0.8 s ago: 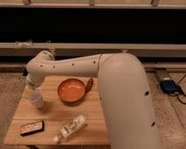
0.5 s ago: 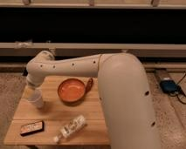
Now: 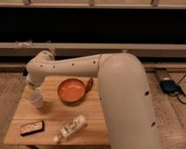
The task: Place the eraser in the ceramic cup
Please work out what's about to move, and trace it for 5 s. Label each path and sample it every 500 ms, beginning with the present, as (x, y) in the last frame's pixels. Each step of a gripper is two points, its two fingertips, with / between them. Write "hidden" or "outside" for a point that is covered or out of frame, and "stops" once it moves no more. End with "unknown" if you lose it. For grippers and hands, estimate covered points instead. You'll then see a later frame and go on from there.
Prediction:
robot's right gripper: (25, 98)/(36, 81) (25, 98)/(36, 81) (25, 98)/(36, 81) (25, 98)/(36, 81) (23, 102)/(32, 83) (12, 123)/(18, 99) (18, 142)/(17, 118) (24, 147)/(22, 125) (23, 146)/(21, 125) (25, 144)/(24, 123) (25, 138)/(25, 127)

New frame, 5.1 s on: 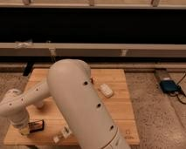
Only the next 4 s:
black and orange eraser: (32, 128) (27, 127) (18, 119) (18, 107) (17, 94) (20, 90) (26, 90) (28, 91) (35, 96)
robot's right gripper: (25, 137)/(25, 128) (20, 130)/(20, 129) (11, 122)/(11, 121) (11, 106)/(11, 105) (10, 94)/(10, 92) (14, 90)/(14, 89) (18, 96)/(21, 84) (18, 99)/(24, 80) (19, 99)/(26, 80)

